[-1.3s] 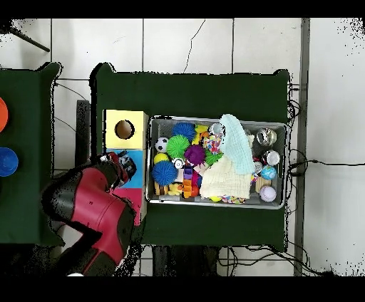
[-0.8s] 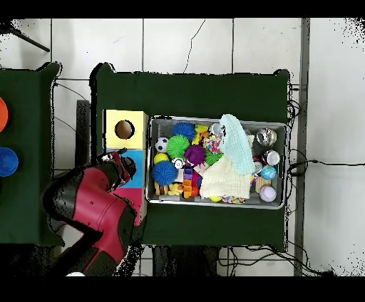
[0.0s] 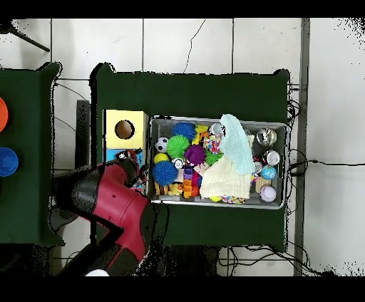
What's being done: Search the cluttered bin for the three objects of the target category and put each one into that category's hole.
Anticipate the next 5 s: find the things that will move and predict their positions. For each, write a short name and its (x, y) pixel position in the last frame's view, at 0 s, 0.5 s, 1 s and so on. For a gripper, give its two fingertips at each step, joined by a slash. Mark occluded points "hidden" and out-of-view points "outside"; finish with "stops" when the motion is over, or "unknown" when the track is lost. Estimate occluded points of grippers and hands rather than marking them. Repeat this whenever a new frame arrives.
gripper: (146, 152)/(152, 164) (180, 145)/(185, 158) (212, 140)/(217, 153) (219, 141)/(224, 153) (221, 137)/(228, 148) (235, 128)/(242, 138) (241, 123)/(249, 132) (238, 118)/(247, 127) (241, 111)/(249, 119) (247, 113)/(255, 121) (244, 116)/(253, 124)

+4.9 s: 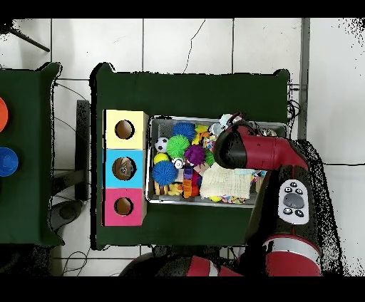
light blue cloth: (237, 145) (237, 145) (236, 145) (234, 144) (231, 142) (227, 141) (225, 140) (223, 140) (221, 147) (223, 159) (224, 164)
gripper: (246, 115)/(254, 123) (240, 120)/(249, 127) (235, 120)/(243, 127) (227, 119)/(234, 127) (222, 119)/(228, 128) (214, 121)/(221, 129) (203, 125)/(210, 133) (199, 123)/(207, 131) (204, 133)/(213, 140) (218, 151)/(226, 159) (225, 157)/(233, 165)

